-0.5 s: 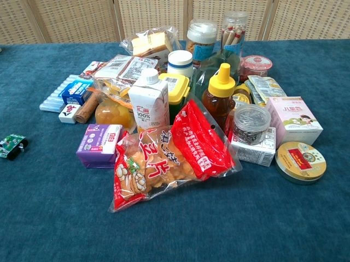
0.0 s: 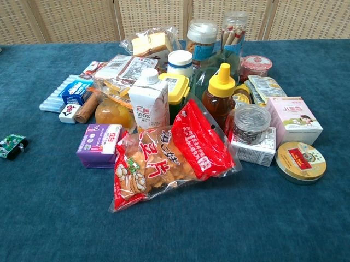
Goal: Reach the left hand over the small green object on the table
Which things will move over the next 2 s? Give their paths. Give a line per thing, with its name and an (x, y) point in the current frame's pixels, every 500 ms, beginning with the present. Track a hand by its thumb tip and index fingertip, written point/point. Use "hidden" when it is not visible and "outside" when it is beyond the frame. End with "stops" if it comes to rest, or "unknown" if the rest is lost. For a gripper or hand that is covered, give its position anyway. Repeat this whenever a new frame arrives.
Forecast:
small green circuit board: (12, 147) (12, 147) (12, 147) (8, 150) (3, 139)
left robot hand: outside outside (0, 158)/(23, 132) (2, 165)/(21, 136) (1, 155)/(14, 128)

